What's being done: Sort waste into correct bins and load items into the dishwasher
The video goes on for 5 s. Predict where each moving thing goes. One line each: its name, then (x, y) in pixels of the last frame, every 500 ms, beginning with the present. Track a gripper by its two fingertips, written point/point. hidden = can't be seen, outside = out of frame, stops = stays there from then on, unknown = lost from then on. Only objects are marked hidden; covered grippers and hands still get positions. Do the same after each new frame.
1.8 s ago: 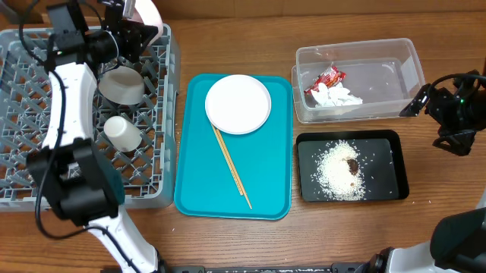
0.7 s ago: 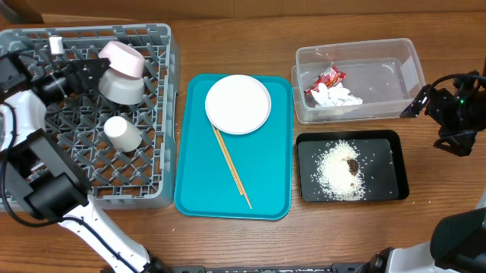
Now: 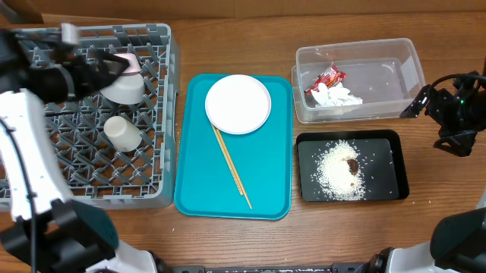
wooden chopstick: (223, 152) (223, 152) (223, 152) (223, 152) (222, 153) (216, 155) (208, 148) (186, 117) (147, 98) hidden hidden
robot's left gripper: (113, 79)/(137, 67) (187, 116)/(223, 109) (205, 159)/(242, 148) (199, 177)/(234, 167) (197, 179)/(231, 171) (211, 179)/(219, 177) (208, 180)/(208, 180) (183, 127)/(183, 127) (151, 125)/(157, 125) (177, 122)/(199, 119) (228, 164)/(252, 159)

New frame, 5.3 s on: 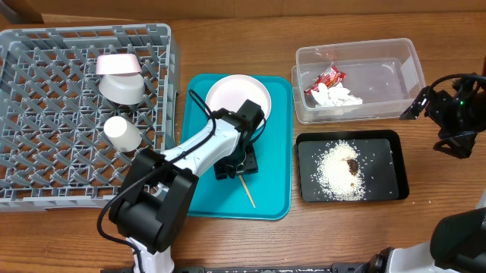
wooden chopstick: (235, 165) (219, 160) (197, 132) (154, 108) hidden hidden hidden hidden hidden hidden hidden
pale pink plate: (238, 105) (240, 105) (241, 105) (241, 105) (241, 105) (241, 105) (241, 105) (239, 111) (237, 117) (222, 126) (222, 94)
robot's left gripper: (227, 177)/(247, 173) (223, 175)/(224, 175) (200, 140)/(200, 140) (154, 116)/(154, 116) (155, 120)/(177, 119) (233, 104)/(256, 116) (242, 133)/(258, 146) (247, 150)/(256, 156) (249, 144)/(256, 148) (247, 145)/(248, 145) (253, 107)/(254, 107)

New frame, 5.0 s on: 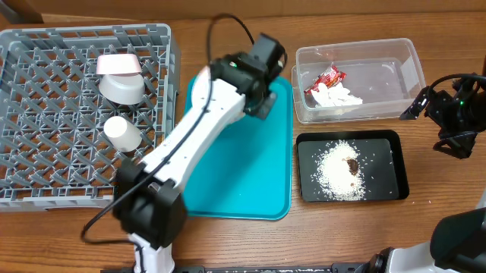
pale pink plate: (222, 92) (170, 80) (162, 91) (159, 99) stops
robot's left gripper: (253, 102)/(253, 102) (197, 75)/(198, 75) (177, 85)/(177, 85) (157, 90)/(179, 83) (126, 103)/(164, 95) (121, 139)/(162, 127) (137, 145)/(180, 144) (136, 183)/(183, 194) (139, 197)/(184, 207) stops
robot's right gripper: (400, 119)/(434, 146) (400, 119)/(434, 146) (400, 119)/(434, 147) (400, 119)/(434, 146) (343, 94)/(378, 106) (321, 105)/(360, 109) (341, 113)/(385, 116) (355, 177)/(398, 176) (355, 180)/(399, 179) (365, 164)/(411, 163) (359, 152)/(401, 146)

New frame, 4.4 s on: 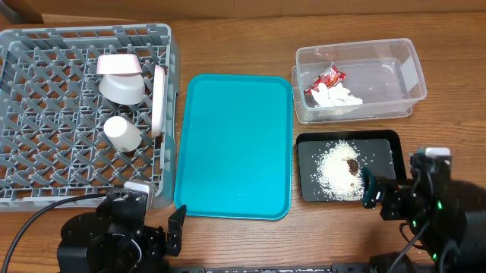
robot's left gripper: (139, 198)/(184, 208) (139, 198)/(185, 208) (139, 198)/(185, 208) (139, 198)/(185, 208) (139, 198)/(185, 208) (137, 192)/(183, 201) (154, 165)/(194, 174) (141, 156)/(182, 158) (146, 160)/(186, 162) stops
robot's right gripper: (364, 169)/(410, 168) (360, 155)/(403, 150) (355, 152)/(395, 149) stops

